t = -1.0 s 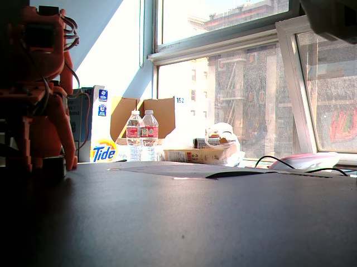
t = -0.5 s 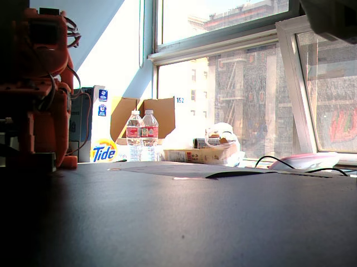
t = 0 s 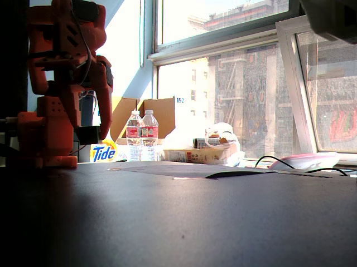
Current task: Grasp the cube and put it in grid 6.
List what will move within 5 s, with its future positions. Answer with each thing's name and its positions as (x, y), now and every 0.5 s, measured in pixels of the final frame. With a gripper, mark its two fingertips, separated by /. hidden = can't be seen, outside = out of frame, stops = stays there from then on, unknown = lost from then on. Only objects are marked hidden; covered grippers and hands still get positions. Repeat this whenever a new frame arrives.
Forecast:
dark green cube: (88, 135) (122, 137) (149, 151) (155, 162) (156, 164) (155, 162) (150, 151) (122, 124) (121, 123) (135, 136) (150, 150)
orange robot gripper: (78, 140)/(103, 140) (114, 140)/(136, 141) (140, 154)/(160, 154) (146, 166)/(165, 166) (146, 169)/(166, 169) (145, 166)/(165, 166) (140, 156)/(160, 156) (113, 129)/(134, 130) (112, 128)/(134, 129) (125, 137)/(150, 135) (140, 147)/(169, 141)

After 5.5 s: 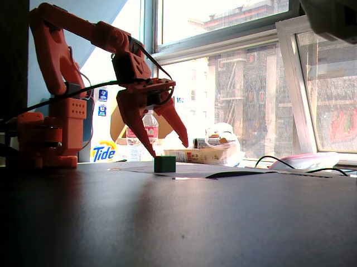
orange robot gripper: (155, 158)/(187, 147) (113, 124)/(146, 101) (84, 138)/(108, 117) (75, 163)/(95, 146) (73, 161)/(91, 144) (73, 162)/(89, 145) (72, 162)/(87, 146) stops

